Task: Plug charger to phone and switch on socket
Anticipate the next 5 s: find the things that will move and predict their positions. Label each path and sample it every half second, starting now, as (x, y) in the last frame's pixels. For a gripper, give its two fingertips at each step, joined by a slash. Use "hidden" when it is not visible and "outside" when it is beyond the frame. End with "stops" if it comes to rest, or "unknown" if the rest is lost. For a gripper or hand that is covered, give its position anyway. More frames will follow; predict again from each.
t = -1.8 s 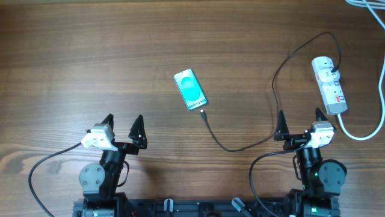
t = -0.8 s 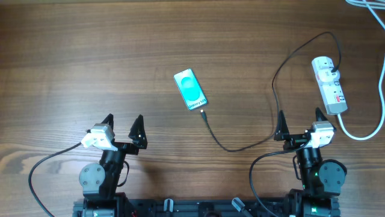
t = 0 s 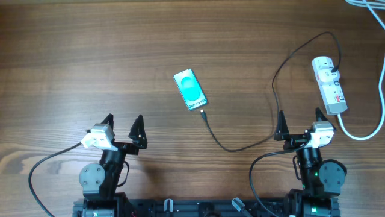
robot's left gripper: (112, 115)/(140, 115) (112, 115)/(140, 115) (112, 115)/(140, 115) (112, 115)/(140, 115) (116, 111)/(142, 115) (129, 89)/(152, 88) (153, 99)/(168, 87) (163, 107)/(184, 95) (181, 113)/(206, 103) (193, 126)/(219, 119) (195, 125)/(221, 118)

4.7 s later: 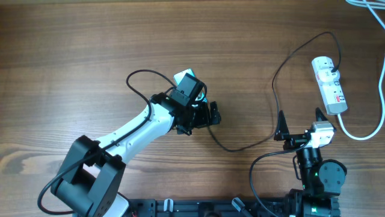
smartphone with turquoise screen: (190, 89) (190, 89) hidden (190, 89) (190, 89) (190, 89) (190, 89) (187, 92) (177, 97) stops
robot's left gripper: (195, 125)/(221, 118) (198, 126)/(222, 121) (209, 124)/(211, 124) (203, 89)/(218, 82) (199, 94)/(229, 86) (188, 97)/(215, 89) (177, 88)/(201, 76) (176, 94)/(196, 86) (167, 114)/(190, 106) (163, 101)/(187, 91) (161, 97)/(185, 87)

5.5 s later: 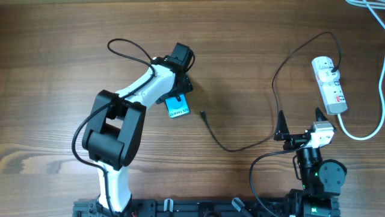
robot's left gripper: (162, 97)/(183, 89) (167, 101)/(187, 95) (166, 103)/(191, 94) (165, 102)/(190, 93) (165, 102)/(190, 93) (165, 101)/(187, 92) (165, 101)/(187, 91) (166, 100)/(183, 92) (168, 99)/(183, 94) (170, 99)/(186, 94) (171, 99)/(187, 94)
robot's right gripper: (281, 111)/(315, 109) (281, 111)/(315, 109) (281, 111)/(315, 109) (281, 111)/(315, 109) (281, 111)/(315, 109) (279, 112)/(312, 108) (270, 106)/(296, 102) (250, 89)/(267, 92) (216, 106)/(229, 106) (208, 111)/(221, 110) (208, 111)/(221, 110)

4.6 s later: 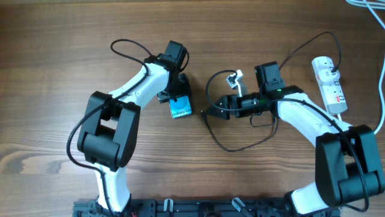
smartphone with turquoise screen: (178, 98) (178, 98) (184, 103) (191, 108) (196, 113) (197, 113) (188, 116) (187, 120) (184, 121) (184, 122) (188, 125)
robot's left gripper: (171, 98)/(187, 94) (171, 99)/(187, 95) (180, 103)/(196, 98) (183, 113)/(199, 108) (187, 111)/(211, 103) (185, 112)/(210, 107) (177, 116)/(197, 112) (179, 120)/(196, 116) (177, 121)/(195, 114) (172, 120)/(197, 110) (164, 114)/(186, 99)
robot's right gripper: (208, 111)/(221, 110) (208, 111)/(221, 109) (190, 114)/(205, 109) (182, 115)/(203, 109) (205, 111)/(225, 114) (230, 93)/(239, 101) (232, 93)/(240, 102) (188, 124)/(204, 127) (179, 126)/(187, 126) (182, 124)/(183, 125) (189, 132)/(190, 132)

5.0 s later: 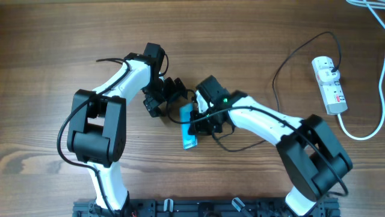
smartphone with turquoise screen: (188, 125) (203, 121) (199, 119) (197, 116) (203, 108) (221, 93) (227, 107) (227, 109) stops
robot's right gripper: (189, 132)/(190, 132) (203, 125)/(204, 125) (202, 124)/(203, 123) (199, 121)/(200, 121) (197, 119)/(199, 118) (221, 100)/(222, 100) (225, 113)/(231, 112) (220, 107)/(229, 105) (225, 104)/(230, 103) (216, 104)/(237, 98) (212, 93)/(239, 85)

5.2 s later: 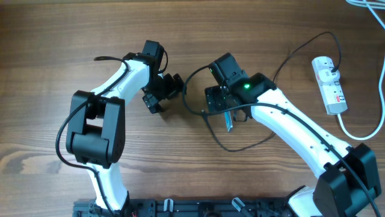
smartphone with turquoise screen: (226, 110) (227, 110) (229, 112) (213, 61) (197, 58) (190, 57) (185, 48) (184, 45) (186, 51) (169, 97) (171, 105)
robot's left gripper: (164, 109)/(185, 94) (164, 109)/(185, 94) (164, 109)/(185, 94) (185, 64)/(185, 58) (188, 54)/(186, 57) (189, 43)/(187, 50) (193, 39)/(192, 41) (193, 37)/(193, 37) (194, 44)/(194, 44) (169, 91)/(170, 91) (171, 99)/(172, 99)
robot's right gripper: (212, 98)/(239, 91) (221, 109)/(230, 107) (229, 111)/(230, 111) (214, 62)/(214, 62) (199, 59)/(200, 59) (192, 60)/(192, 60) (189, 46)/(190, 46) (188, 46)/(190, 46) (226, 49)/(232, 54) (249, 71)/(274, 78) (250, 72)/(275, 79)

